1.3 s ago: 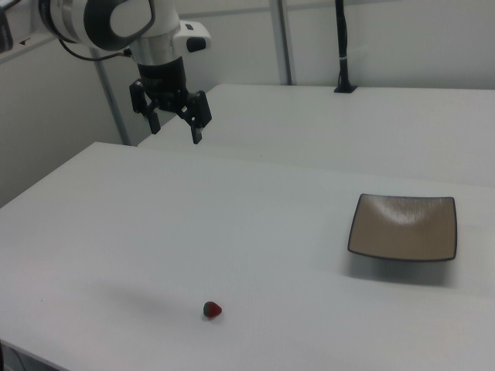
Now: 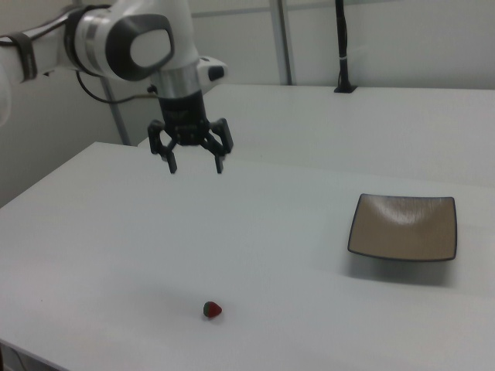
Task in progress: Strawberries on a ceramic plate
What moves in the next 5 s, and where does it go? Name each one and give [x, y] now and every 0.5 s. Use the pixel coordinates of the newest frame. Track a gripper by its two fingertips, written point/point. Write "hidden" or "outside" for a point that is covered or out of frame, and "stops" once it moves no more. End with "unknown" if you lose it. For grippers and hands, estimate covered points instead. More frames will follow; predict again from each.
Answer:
red strawberry: [212, 310] [212, 310] [212, 310] [212, 310] [212, 310] [214, 306] [217, 301] [220, 294] [241, 254] [261, 213] [288, 182]
gripper: [219, 171]/[176, 171] [232, 210]/[187, 210] [237, 252]/[193, 252] [239, 287]/[196, 288] [240, 296]/[198, 299] [240, 308]/[200, 311] [228, 314]/[211, 315] [230, 301]/[214, 303] [240, 245]/[223, 247] [266, 197]/[248, 200] [300, 188]/[283, 190]

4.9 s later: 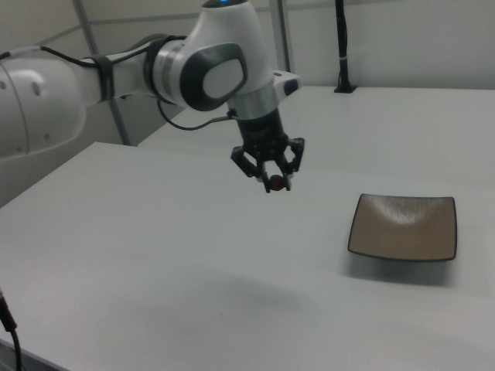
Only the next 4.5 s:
red strawberry: [276, 182] [322, 179] [368, 175] [386, 198] [398, 220] [407, 232] stops
gripper: [288, 188]/[272, 191] [339, 189]/[322, 191] [381, 178]/[365, 183] [396, 200]/[382, 206] [407, 220]/[393, 226] [409, 218]/[389, 227] [416, 194]/[381, 211] [393, 171]/[355, 181] [301, 152]/[262, 150] [215, 147]/[180, 141]

